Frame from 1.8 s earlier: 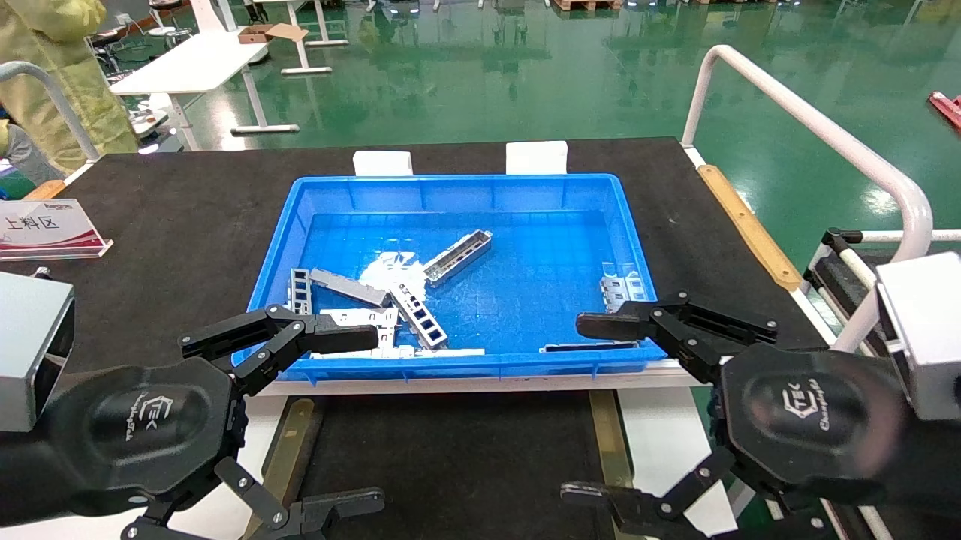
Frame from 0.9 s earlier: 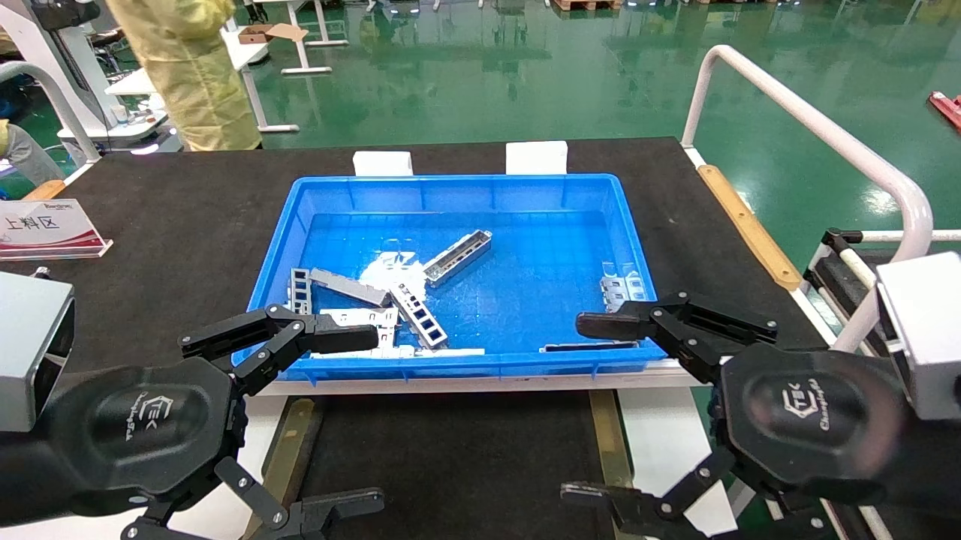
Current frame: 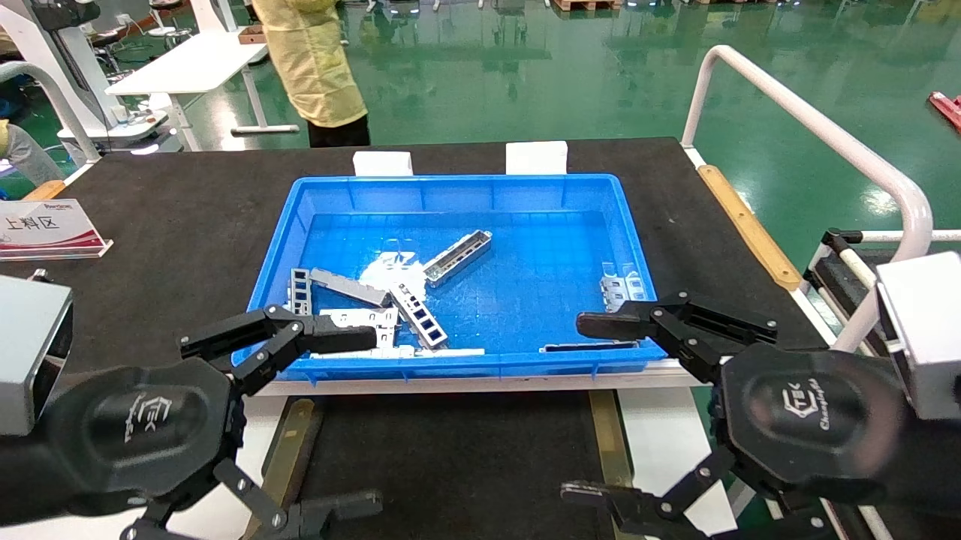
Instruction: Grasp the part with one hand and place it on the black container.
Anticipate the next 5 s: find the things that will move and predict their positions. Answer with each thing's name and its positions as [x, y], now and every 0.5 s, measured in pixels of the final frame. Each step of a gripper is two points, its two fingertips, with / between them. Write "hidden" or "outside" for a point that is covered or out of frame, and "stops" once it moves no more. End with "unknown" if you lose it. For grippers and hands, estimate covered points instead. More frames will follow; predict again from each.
long grey metal bracket: [458, 256] [458, 256] [458, 256] [458, 256] [458, 256] [458, 256] [458, 256] [457, 255] [455, 252] [450, 232] [462, 200]
robot's left gripper: [326, 453]/[328, 327] [359, 325]/[337, 246] [393, 265]/[362, 212] [406, 254]/[371, 214] [433, 267]/[398, 229] [444, 278]/[409, 240] [447, 282]/[416, 248] [440, 282]/[421, 262] [428, 275]/[422, 269] [425, 250]/[423, 248] [428, 214]/[425, 212]
robot's right gripper: [584, 470]/[591, 341] [584, 470]/[591, 341] [584, 470]/[591, 341] [584, 470]/[591, 341] [584, 470]/[591, 341] [583, 470]/[590, 341] [578, 462]/[586, 346] [567, 438]/[573, 362] [561, 410]/[563, 384] [561, 400]/[561, 393] [561, 400]/[561, 394]

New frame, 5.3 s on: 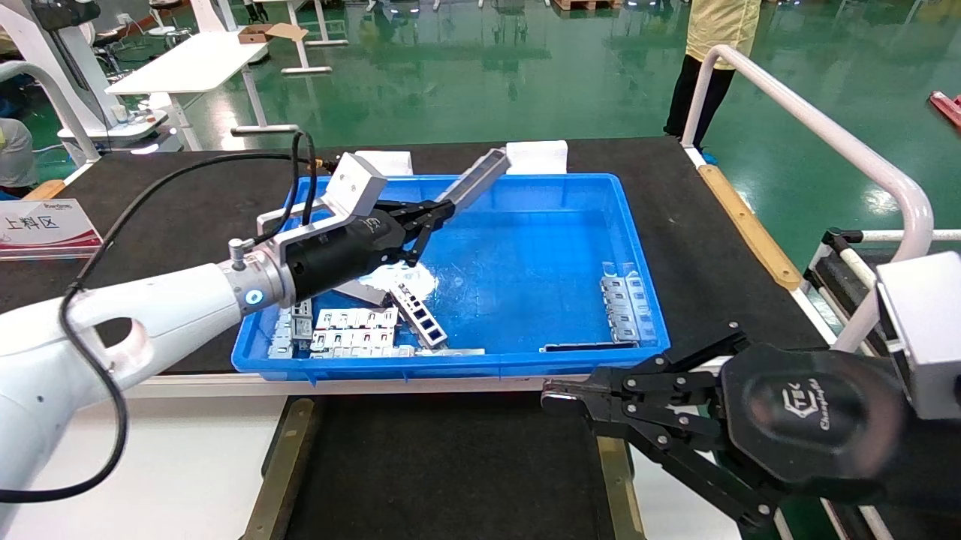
long grey metal bracket: [471, 183] [508, 241] [530, 324] [509, 430] [482, 482] [480, 473] [479, 449] [478, 433] [477, 424] [479, 425] [483, 438]
robot's left gripper: [442, 209]/[440, 207] [467, 259]/[466, 256] [461, 343]/[461, 339] [430, 444]/[430, 440] [421, 505]/[420, 502] [434, 490]/[433, 488] [447, 466]/[446, 465] [449, 447]/[447, 447] [459, 448]/[457, 449] [463, 447]/[462, 448] [470, 461]/[468, 461]

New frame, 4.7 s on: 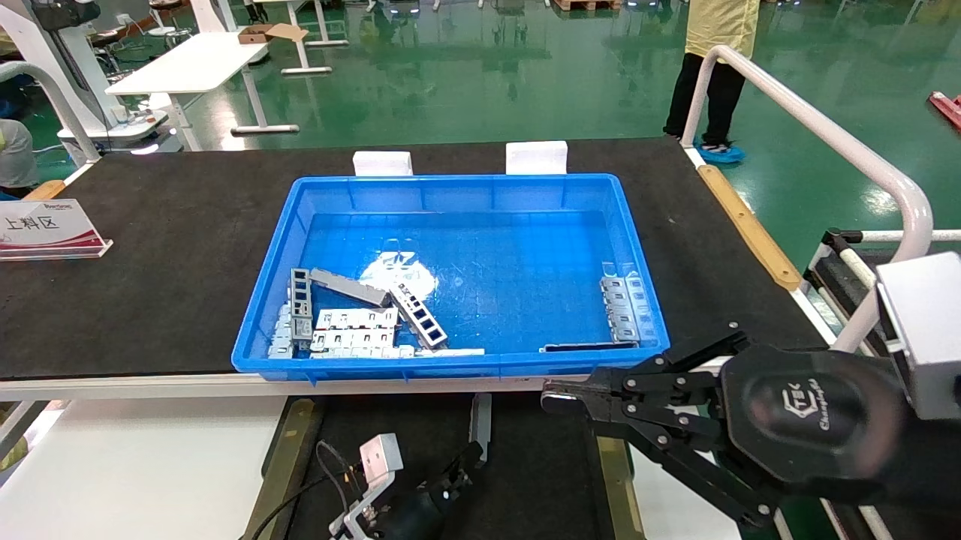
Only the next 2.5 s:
long grey metal bracket: [480, 426] [485, 445] stops
robot's left gripper: [466, 451]/[464, 452] [471, 465]/[469, 466] [470, 464]/[467, 466] [470, 454]/[455, 460] [453, 457]/[421, 455] [414, 480]/[376, 459]
robot's right gripper: [561, 400]/[561, 394] [561, 400]/[561, 394] [561, 405]/[562, 389] [563, 424]/[567, 372] [574, 455]/[581, 350] [583, 469]/[590, 342]

